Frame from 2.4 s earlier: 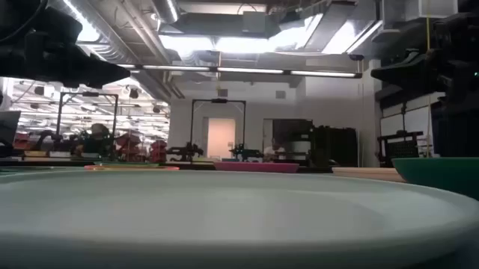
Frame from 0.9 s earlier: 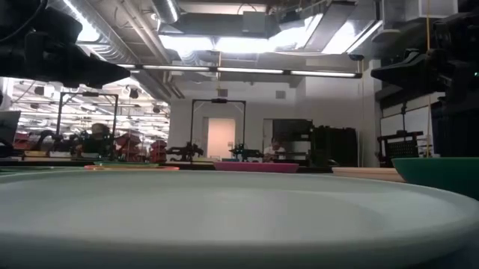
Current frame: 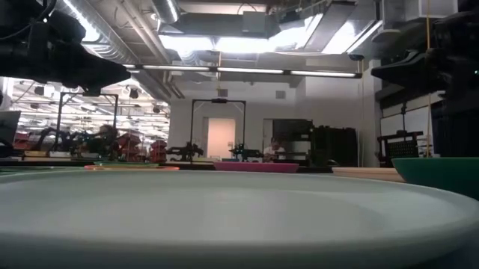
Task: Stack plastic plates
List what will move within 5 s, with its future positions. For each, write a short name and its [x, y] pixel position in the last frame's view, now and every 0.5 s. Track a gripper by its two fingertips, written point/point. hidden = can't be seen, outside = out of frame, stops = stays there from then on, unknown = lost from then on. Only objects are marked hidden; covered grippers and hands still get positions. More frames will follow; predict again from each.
robot's right gripper: [369, 74]/[368, 73] [372, 73]/[366, 72] [378, 37]/[371, 43] [373, 54]/[366, 56] [387, 64]/[363, 68] [401, 120]/[368, 124] [421, 158]/[382, 161] [429, 174]/[389, 178] [427, 176]/[395, 179] [422, 176]/[398, 179] [423, 176]/[399, 179]

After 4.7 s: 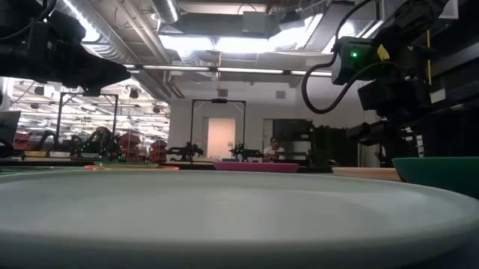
dark green plate: [457, 178] [457, 178] [457, 178] [466, 161] [409, 118] [352, 74] [313, 58] [299, 83] [288, 120] [288, 187] [288, 179]
large pale grey plate: [228, 214] [228, 214] [228, 214] [228, 214] [228, 214] [228, 214] [233, 215] [245, 217] [254, 218] stops
robot's right gripper: [422, 176]/[398, 179] [420, 176]/[402, 178] [412, 176]/[411, 176] [411, 159]/[411, 159] [361, 110]/[360, 110] [294, 81]/[294, 81] [249, 101]/[249, 101] [241, 127]/[241, 127] [242, 140]/[242, 140] [242, 139]/[241, 142] [243, 137]/[240, 144]

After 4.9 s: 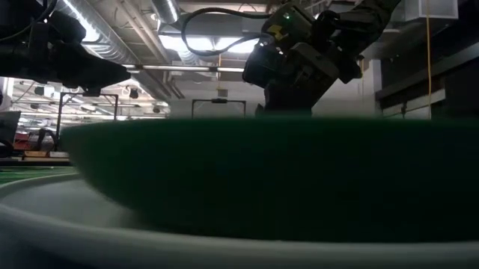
robot's right gripper: [243, 137]/[240, 143] [243, 137]/[240, 144] [243, 121]/[238, 127] [241, 90]/[238, 94] [254, 102]/[252, 103] [267, 117]/[262, 115] [284, 142]/[278, 138] [288, 151]/[281, 146] [285, 157]/[279, 151] [285, 174]/[279, 168] [285, 174]/[280, 169]

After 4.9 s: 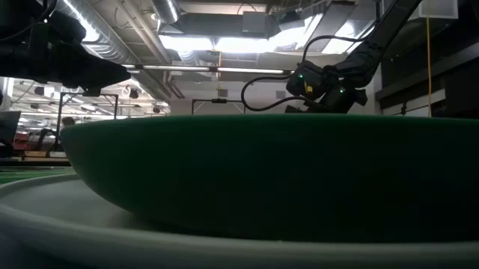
magenta plate: hidden hidden hidden hidden [238, 102] [249, 94] [269, 84] [290, 75] [297, 71] [298, 76] hidden
robot's right gripper: [285, 174]/[279, 168] [283, 172]/[282, 171] [283, 172]/[282, 172] [279, 150]/[279, 149] [272, 116]/[272, 116] [302, 107]/[302, 107] [374, 97]/[374, 97] [403, 122]/[403, 122] [394, 120]/[394, 120] [393, 130]/[393, 130] [393, 146]/[387, 141]

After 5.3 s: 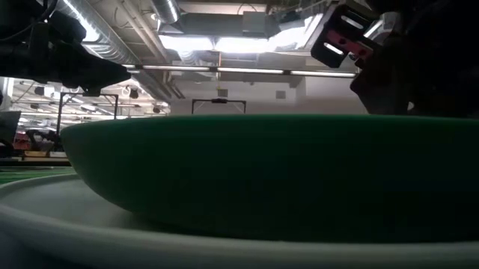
robot's right gripper: [400, 150]/[381, 138] [396, 143]/[377, 131] [354, 97]/[341, 88] [346, 84]/[338, 78] [358, 111]/[352, 107] [368, 122]/[364, 121] [368, 137]/[364, 137] [369, 159]/[365, 159] [364, 165]/[361, 165] [363, 168]/[360, 167] [367, 179]/[363, 178]

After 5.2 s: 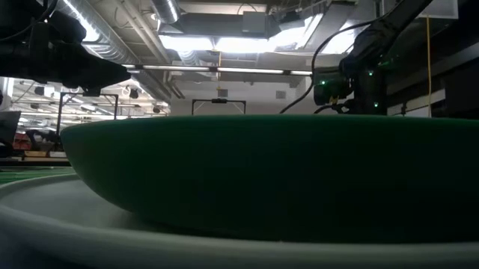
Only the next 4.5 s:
peach plate: hidden hidden hidden [268, 120] [248, 95] [233, 59] [251, 40] [276, 35] [281, 64] [270, 96]
robot's right gripper: [366, 179]/[364, 178] [361, 178]/[360, 178] [335, 170]/[335, 170] [296, 133]/[295, 133] [269, 92]/[269, 92] [283, 66]/[283, 66] [329, 73]/[329, 73] [391, 42]/[391, 42] [393, 109]/[393, 109] [377, 137]/[377, 136]

